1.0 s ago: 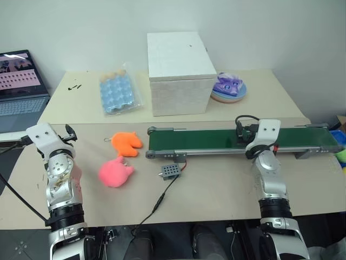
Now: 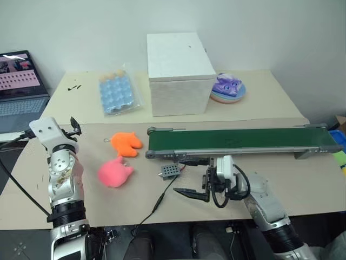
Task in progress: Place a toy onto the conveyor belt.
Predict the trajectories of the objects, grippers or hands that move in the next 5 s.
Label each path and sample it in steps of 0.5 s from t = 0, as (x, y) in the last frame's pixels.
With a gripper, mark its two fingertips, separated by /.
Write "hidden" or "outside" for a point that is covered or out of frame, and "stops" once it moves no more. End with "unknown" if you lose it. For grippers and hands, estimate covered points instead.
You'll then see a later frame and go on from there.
pink plush toy: (116, 172) (116, 172) (116, 172) (116, 172) (118, 169) (125, 162) (131, 155) (137, 109) (161, 138) stops
left gripper: (72, 116)/(71, 125) (72, 127)/(70, 132) (92, 157)/(90, 163) (107, 165)/(105, 171) (121, 163)/(118, 169) (126, 156)/(123, 163) (131, 150)/(129, 158) (129, 106)/(141, 110) (163, 135)/(158, 141) (163, 131)/(159, 143) (160, 125)/(159, 144)
right gripper: (173, 189)/(178, 162) (173, 192)/(178, 164) (171, 186)/(181, 162) (173, 183)/(183, 159) (173, 181)/(184, 158) (172, 180)/(183, 158) (172, 179)/(183, 158) (171, 179)/(182, 157) (171, 177)/(181, 156) (172, 175)/(183, 155) (172, 175)/(184, 155)

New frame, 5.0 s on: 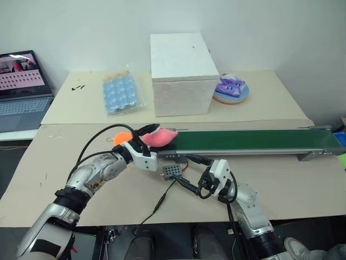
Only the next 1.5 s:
pink plush toy: (159, 137) (174, 138) (191, 138) (217, 136)
left gripper: (160, 125)/(159, 144) (152, 120)/(155, 142) (141, 115)/(148, 138) (133, 109)/(145, 124)

